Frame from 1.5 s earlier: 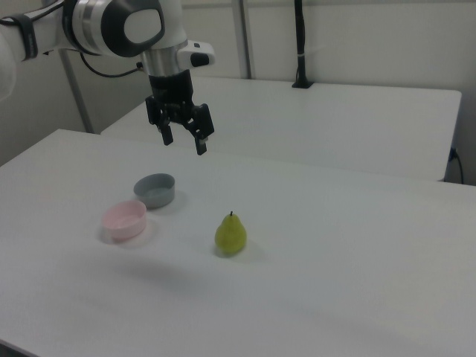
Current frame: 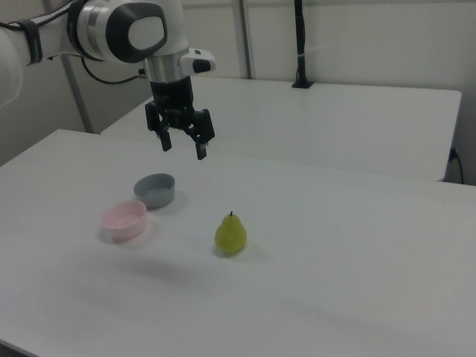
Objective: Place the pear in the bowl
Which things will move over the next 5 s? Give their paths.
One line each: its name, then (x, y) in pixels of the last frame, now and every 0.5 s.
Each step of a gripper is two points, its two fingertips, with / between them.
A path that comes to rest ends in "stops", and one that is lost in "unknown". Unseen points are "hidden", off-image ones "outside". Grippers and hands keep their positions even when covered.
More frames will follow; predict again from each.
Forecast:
green pear: (231, 235) (231, 235) (231, 235) (231, 235) (228, 235) (222, 228) (207, 207) (192, 185) (154, 182) (118, 188) (118, 203)
gripper: (202, 158)/(170, 151) (222, 170)/(186, 164) (242, 201)/(206, 195) (243, 217)/(209, 212) (242, 232)/(208, 229) (237, 238)/(212, 236) (239, 227)/(214, 224) (217, 188)/(191, 187) (150, 180)/(126, 179) (126, 193)/(104, 193) (125, 210)/(104, 211)

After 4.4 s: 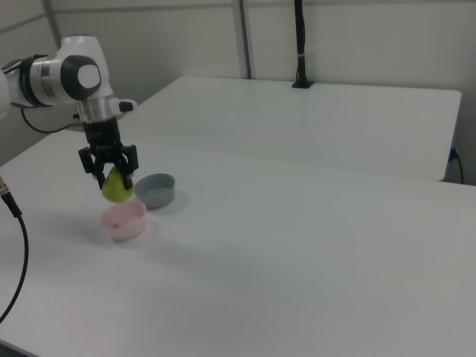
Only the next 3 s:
green pear: (118, 185) (118, 200) (119, 213) (126, 214) (132, 214) stops
gripper: (129, 188)/(106, 188) (124, 208)/(103, 208) (129, 216)/(108, 217) (138, 211)/(111, 211) (143, 184)/(114, 183) (178, 160)/(147, 156) (201, 165)/(170, 158)

